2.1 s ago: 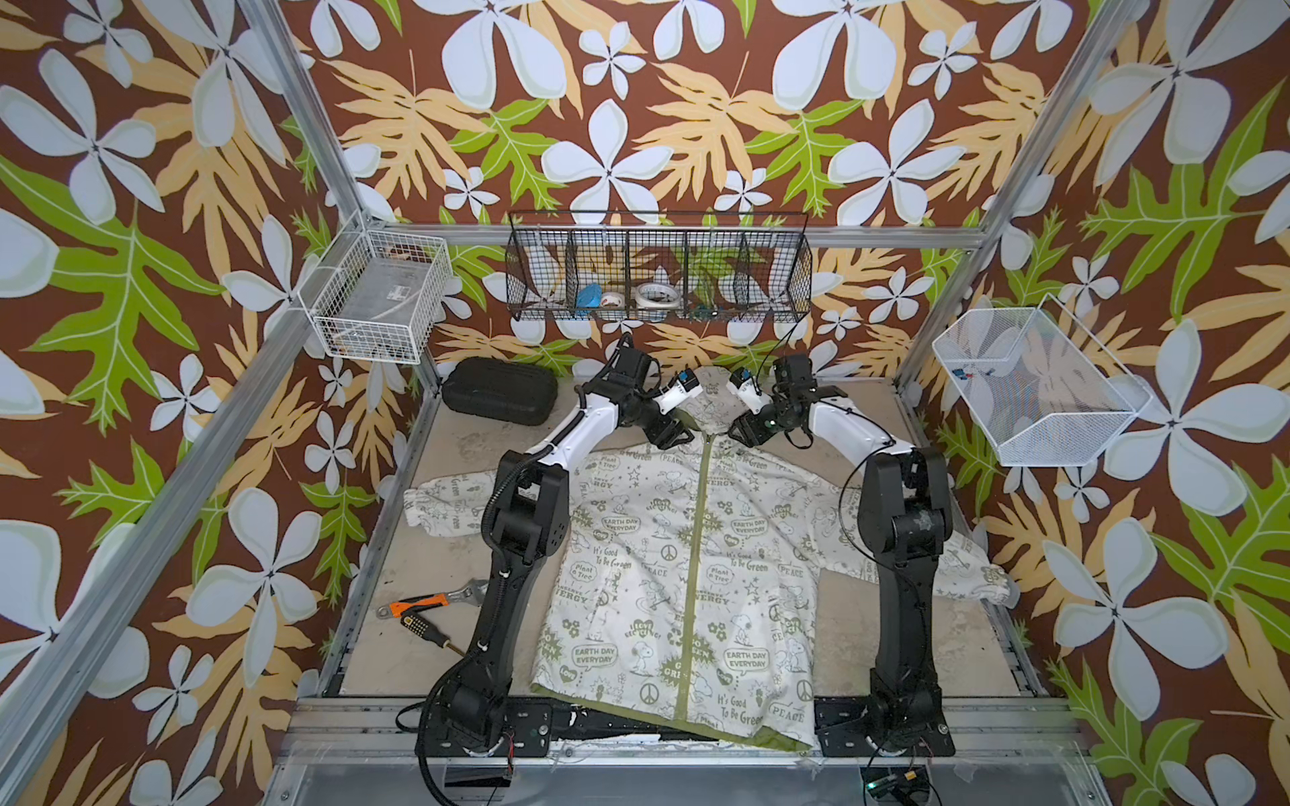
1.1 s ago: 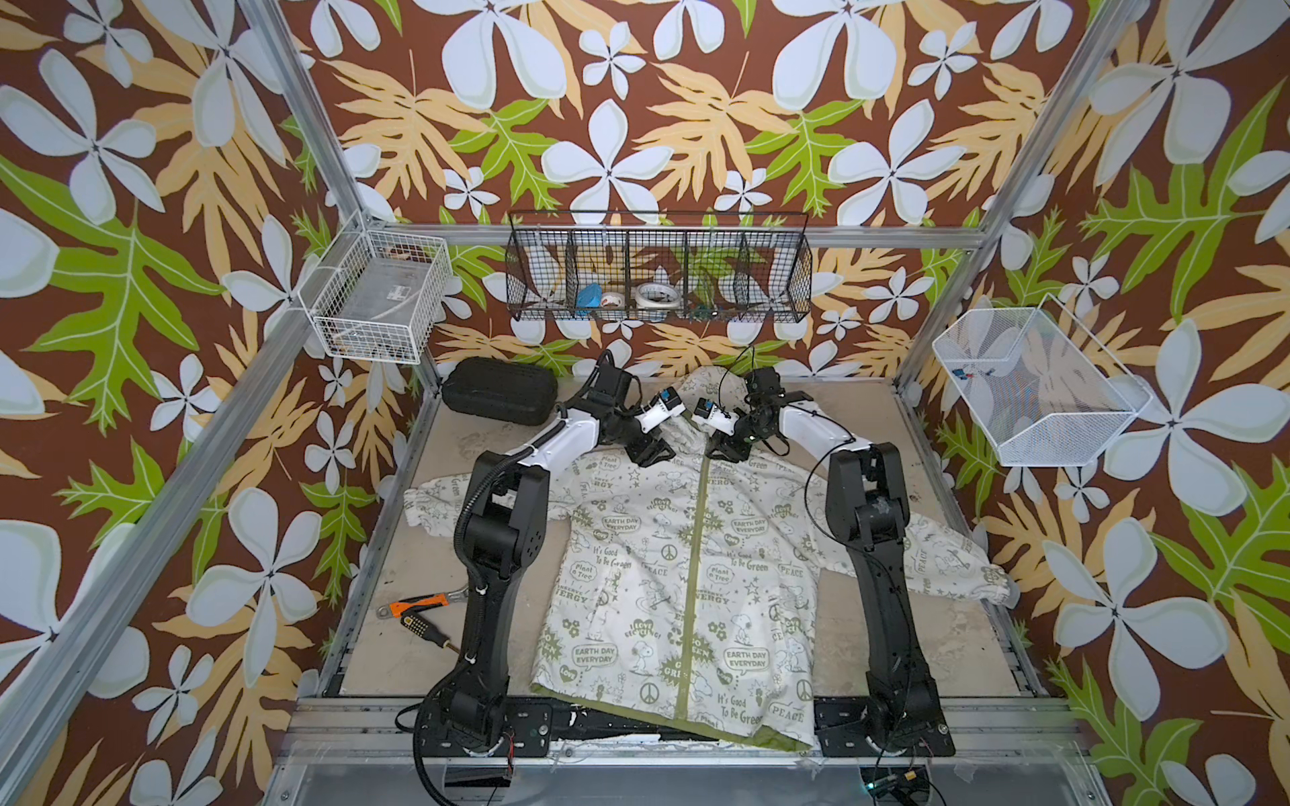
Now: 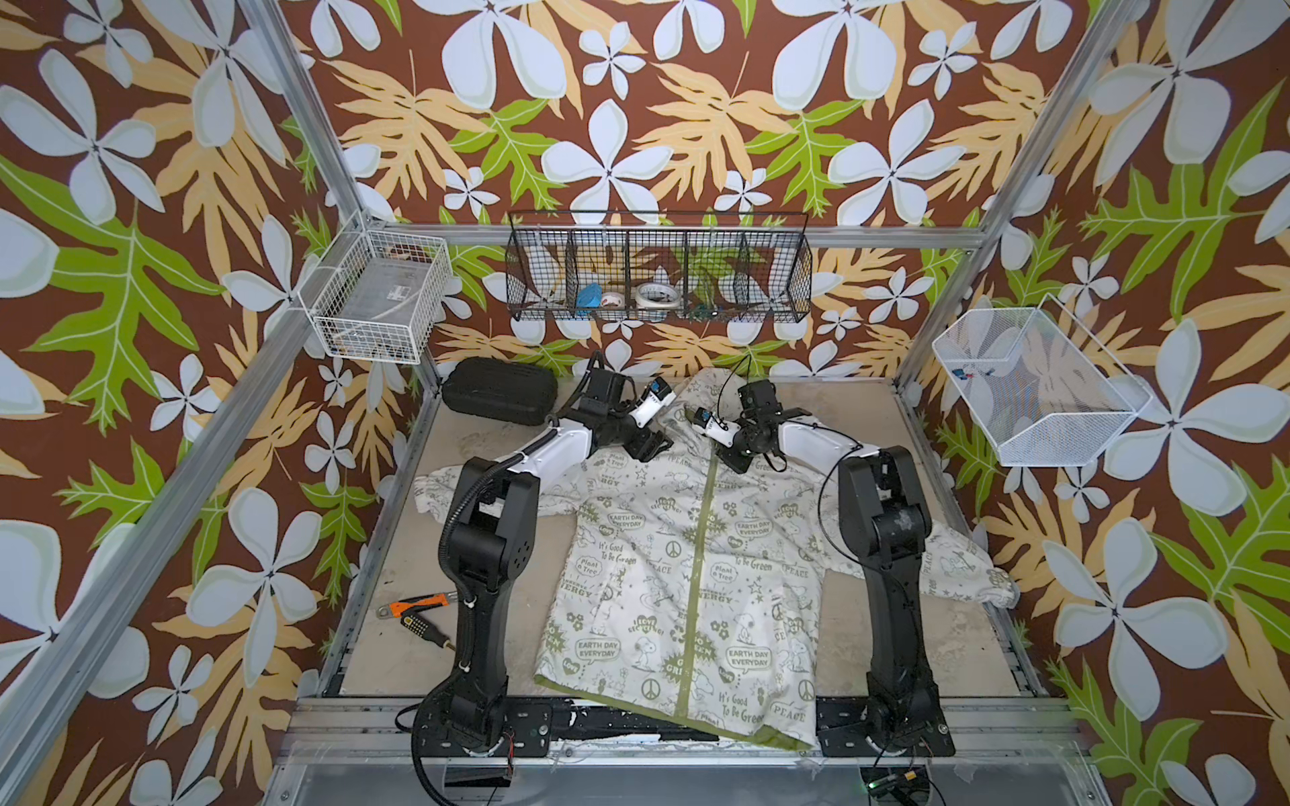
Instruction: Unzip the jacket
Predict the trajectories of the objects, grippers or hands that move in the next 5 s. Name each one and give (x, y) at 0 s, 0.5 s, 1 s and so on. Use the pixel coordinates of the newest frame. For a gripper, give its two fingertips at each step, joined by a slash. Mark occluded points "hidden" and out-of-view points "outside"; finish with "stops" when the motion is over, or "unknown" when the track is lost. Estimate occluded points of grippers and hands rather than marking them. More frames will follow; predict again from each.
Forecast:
robot's left gripper: (653, 423)/(671, 444) (636, 442)/(664, 435) (673, 436)/(699, 421) (702, 445)/(722, 431) (703, 450)/(704, 449) (684, 467)/(685, 467) (682, 472)/(684, 471) (683, 468)/(685, 468) (674, 465)/(691, 459) (683, 442)/(712, 429) (681, 470)/(699, 460)
robot's right gripper: (719, 454)/(719, 453) (734, 450)/(735, 450) (728, 444)/(729, 443) (721, 452)/(721, 452) (712, 460)/(724, 441) (705, 460)/(731, 458) (695, 464)/(721, 475) (690, 462)/(713, 474) (710, 466)/(711, 467) (720, 439)/(721, 439) (727, 433)/(728, 433)

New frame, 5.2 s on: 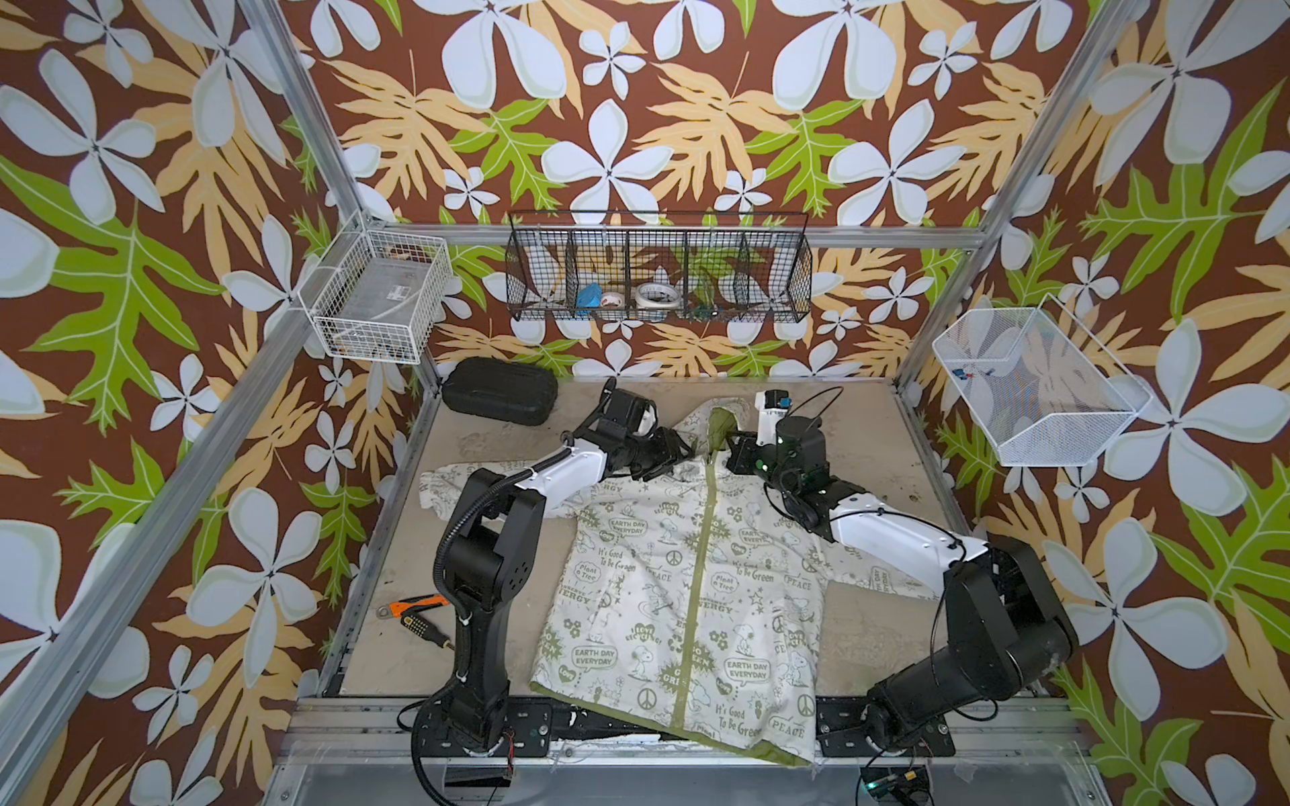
white and green printed jacket: (699, 576) (699, 576) (699, 582) (702, 596) (703, 602) (703, 601) (701, 590) (699, 576) (696, 563) stops
robot's left gripper: (674, 466)/(694, 454) (688, 461)/(710, 448) (702, 446)/(703, 446) (673, 536)/(674, 536) (650, 550)/(668, 540) (664, 526)/(690, 520) (674, 556)/(675, 556) stops
robot's right gripper: (727, 434)/(728, 434) (721, 431)/(722, 431) (725, 438)/(727, 438) (732, 558)/(742, 563) (713, 554)/(732, 563) (708, 557)/(720, 560) (712, 585)/(717, 586) (708, 537)/(711, 539) (695, 538)/(716, 537) (681, 550)/(697, 547) (688, 550)/(696, 548)

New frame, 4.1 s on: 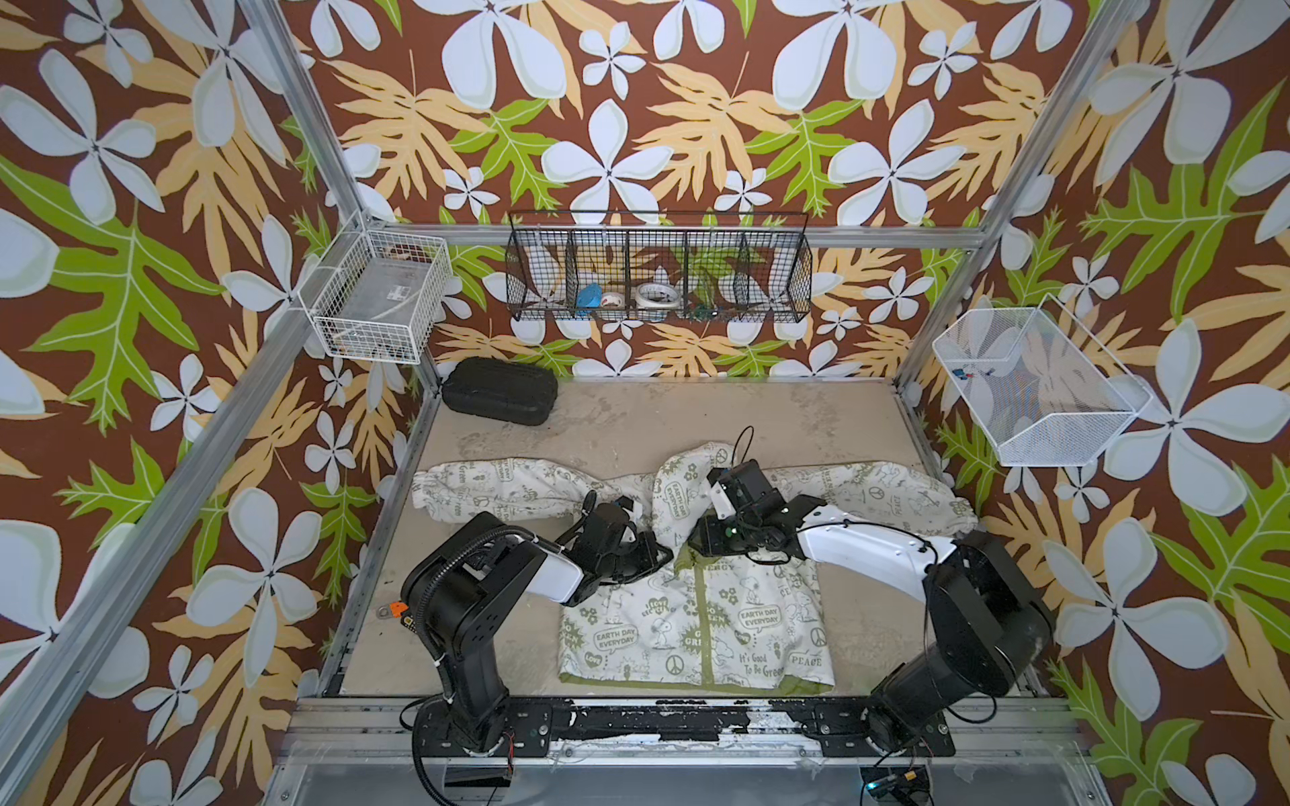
robot's left gripper: (671, 556)/(672, 556) (670, 557)/(671, 557) (670, 556)/(671, 556) (670, 556)/(671, 555) (670, 553)/(670, 553) (669, 554)/(670, 553) (671, 549)/(672, 549) (632, 473)/(673, 497) (673, 480)/(699, 525) (699, 468)/(722, 505) (711, 462)/(728, 484)
robot's right gripper: (690, 542)/(708, 541) (681, 553)/(698, 550) (687, 550)/(695, 549) (689, 550)/(691, 549) (699, 558)/(703, 557) (698, 563)/(703, 562) (705, 557)/(706, 557) (720, 518)/(721, 518) (721, 480)/(721, 480) (719, 470)/(720, 470) (719, 460)/(720, 460)

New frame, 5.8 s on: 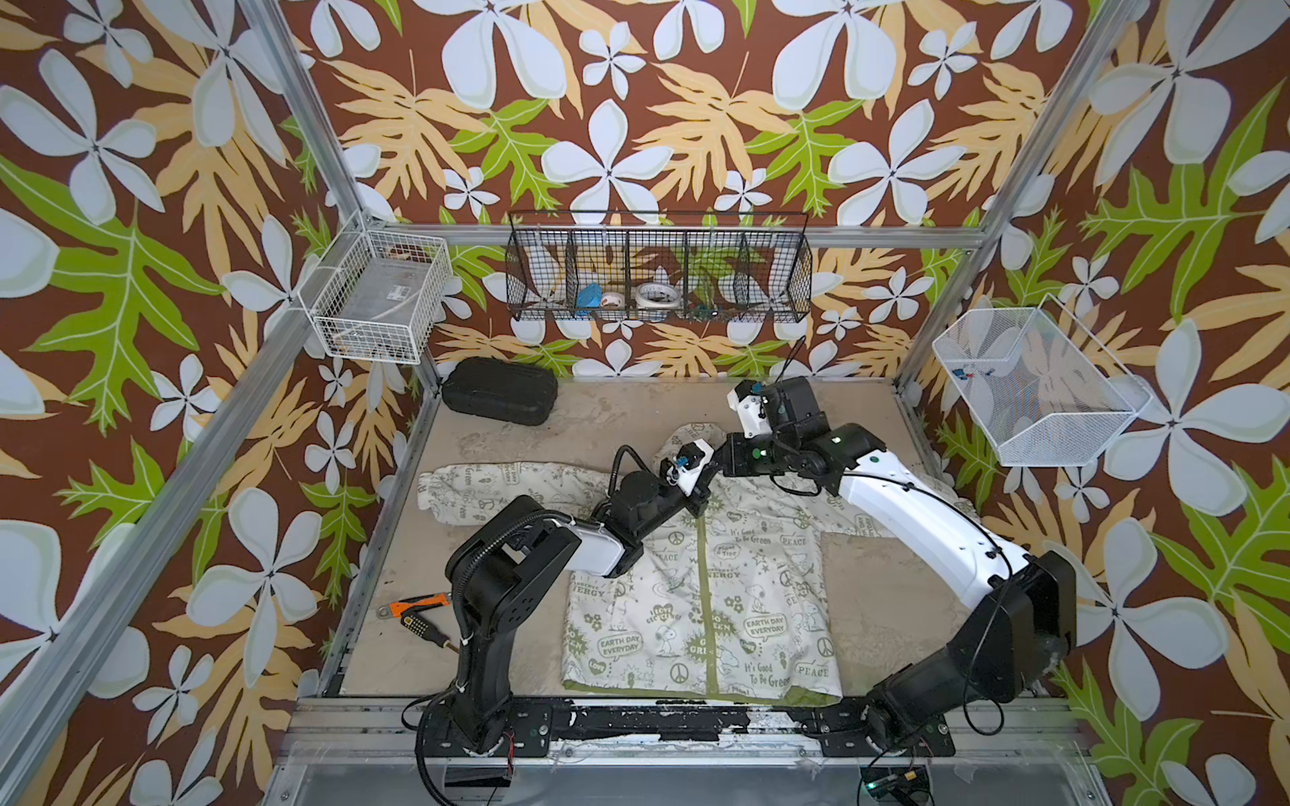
robot's right gripper: (715, 457)/(716, 457) (736, 459)/(737, 459) (701, 451)/(714, 453) (688, 462)/(698, 463) (690, 462)/(698, 463) (692, 465)/(695, 465) (711, 457)/(711, 457) (710, 457)/(710, 457) (708, 464)/(709, 464) (723, 456)/(736, 458) (736, 461)/(748, 461)

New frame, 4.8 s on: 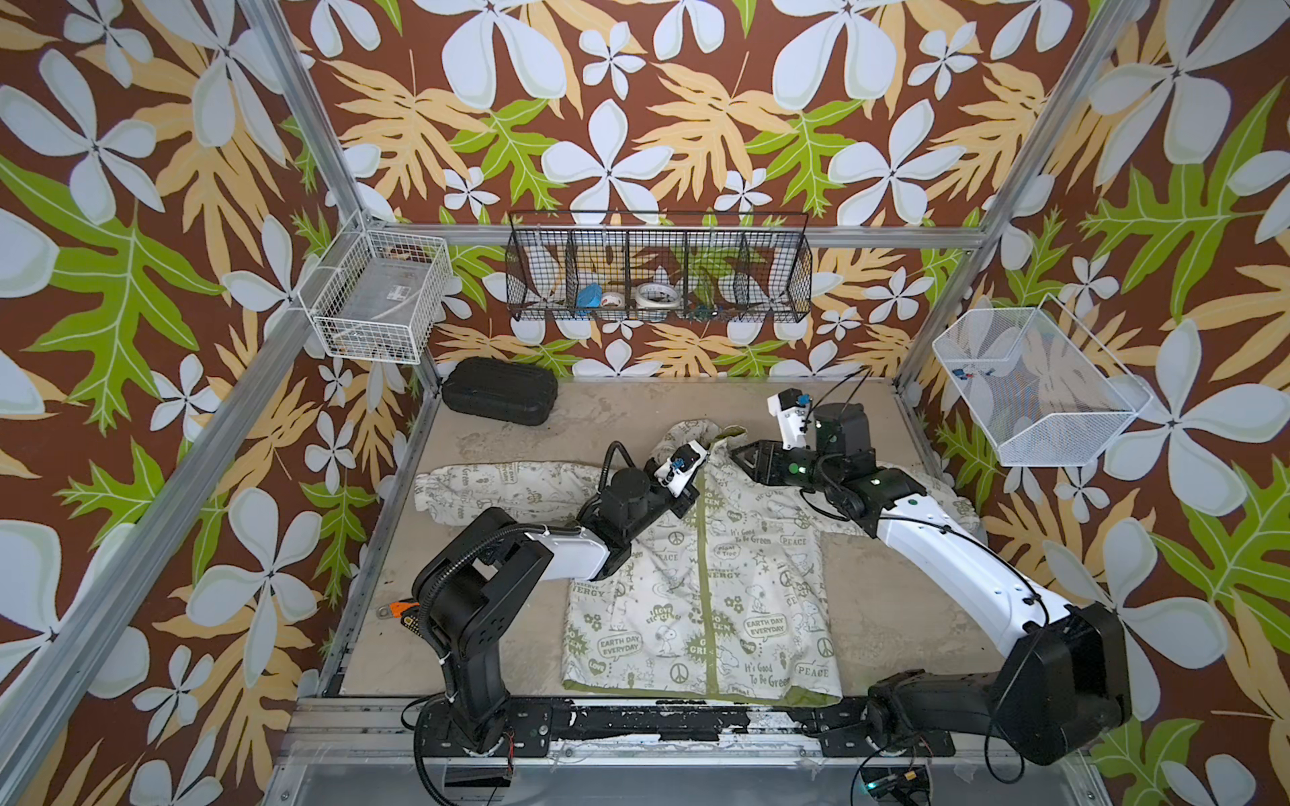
robot's left gripper: (703, 459)/(704, 460) (701, 463)/(703, 464) (695, 458)/(696, 459) (680, 443)/(681, 444) (677, 441)/(678, 442) (688, 454)/(688, 455) (697, 458)/(698, 459) stops
robot's right gripper: (731, 454)/(743, 454) (733, 475)/(744, 473) (735, 515)/(744, 514) (709, 510)/(723, 512) (716, 504)/(720, 505) (713, 466)/(724, 465) (702, 459)/(709, 455) (695, 471)/(699, 467) (695, 474)/(699, 469) (700, 493)/(703, 489) (698, 479)/(701, 475)

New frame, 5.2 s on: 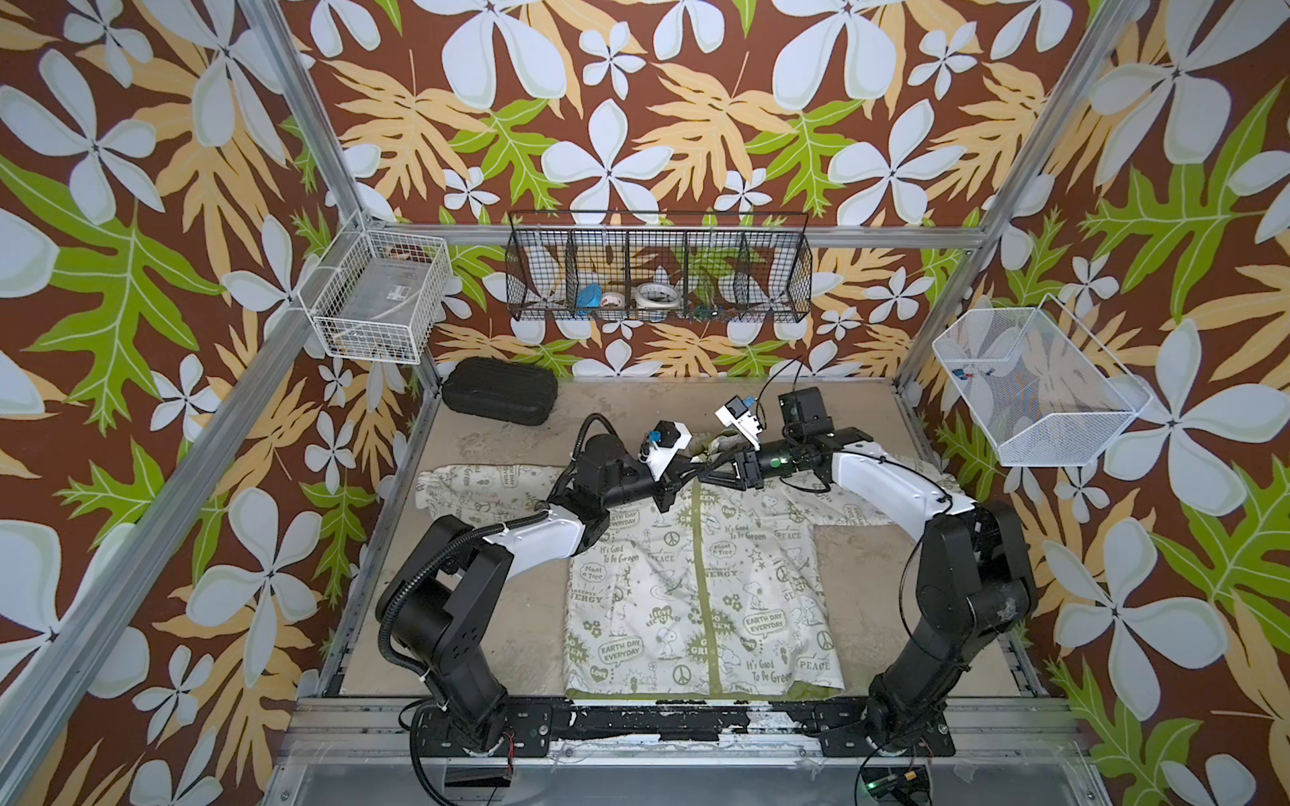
robot's left gripper: (706, 464)/(707, 466) (706, 467)/(707, 469) (705, 469)/(706, 470) (702, 473)/(703, 474) (700, 472)/(700, 473) (699, 471)/(700, 472) (699, 469)/(700, 471) (698, 470)/(699, 471) (669, 437)/(698, 477) (693, 457)/(698, 476) (697, 465)/(697, 467)

